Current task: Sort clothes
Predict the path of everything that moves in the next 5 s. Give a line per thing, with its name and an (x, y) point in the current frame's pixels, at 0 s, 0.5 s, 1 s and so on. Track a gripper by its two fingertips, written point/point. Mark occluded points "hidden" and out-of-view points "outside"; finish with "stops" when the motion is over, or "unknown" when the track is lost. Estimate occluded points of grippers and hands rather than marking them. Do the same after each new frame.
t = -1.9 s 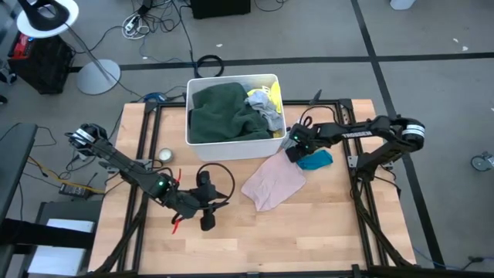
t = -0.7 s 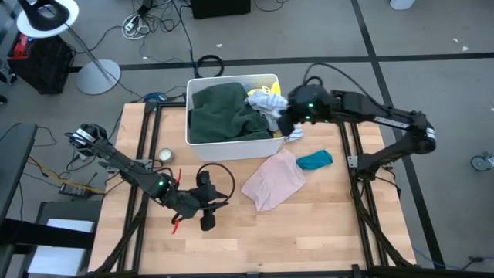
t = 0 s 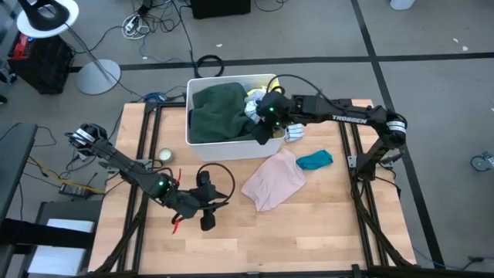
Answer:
pink garment: (274, 181) (274, 181) (274, 181) (274, 181) (276, 179) (280, 179) (264, 157) (259, 113) (259, 118) (252, 117) (255, 118)
robot's left gripper: (228, 197)/(229, 203) (228, 197)/(229, 203) (235, 198)/(236, 204) (253, 199)/(254, 205) (263, 196)/(263, 202) (269, 195)/(269, 196) (267, 134)/(267, 134) (243, 85)/(243, 85) (238, 109)/(238, 109) (234, 119)/(235, 120) (234, 115)/(237, 119)
robot's right gripper: (255, 127)/(259, 123) (266, 124)/(273, 116) (293, 135)/(301, 126) (305, 155)/(312, 148) (301, 171)/(308, 164) (303, 180)/(309, 173) stops

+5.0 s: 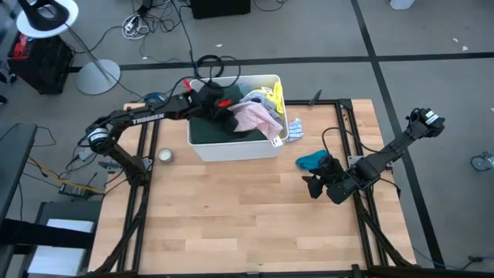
teal sock: (313, 160) (313, 160) (313, 160) (309, 151) (303, 137) (294, 124) (275, 121) (256, 118) (244, 117) stops
robot's left gripper: (234, 115)/(237, 119) (228, 108)/(231, 113) (207, 135)/(210, 140) (215, 171)/(216, 178) (222, 186)/(224, 192) (224, 185)/(226, 191) (225, 180)/(226, 187) (222, 168)/(222, 175) (204, 166)/(204, 172) (197, 165)/(197, 170) (194, 166)/(194, 171)
robot's right gripper: (303, 178)/(309, 171) (303, 178)/(309, 171) (305, 173)/(313, 168) (310, 164)/(318, 160) (306, 155)/(306, 155) (296, 120)/(296, 119) (250, 113)/(250, 112) (244, 122)/(247, 117) (244, 120)/(250, 111) (243, 125)/(249, 116) (244, 127)/(249, 118)

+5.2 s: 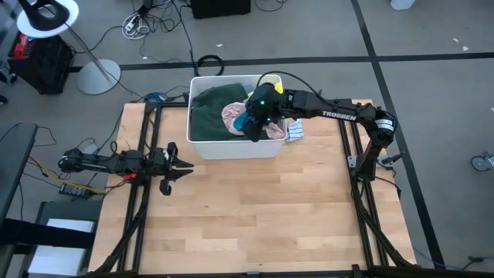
blue and white striped sock: (294, 130) (294, 130) (294, 130) (294, 131) (294, 133) (296, 131) (305, 106) (276, 88) (247, 92) (254, 88) (260, 83)
robot's right gripper: (243, 127)/(249, 118) (250, 117)/(255, 108) (289, 96)/(300, 91) (293, 110)/(302, 107) (295, 127)/(304, 125) (300, 141)/(300, 140) (316, 109)/(316, 109) (280, 89)/(281, 89) (250, 99)/(252, 96) (256, 98)/(263, 89) (288, 113)/(295, 102)

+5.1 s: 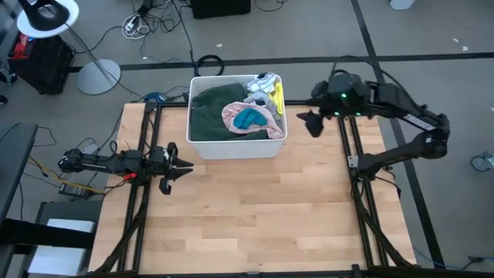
robot's right gripper: (295, 116)/(301, 105) (313, 140)/(318, 129) (301, 167)/(303, 157) (306, 177)/(305, 166) stops

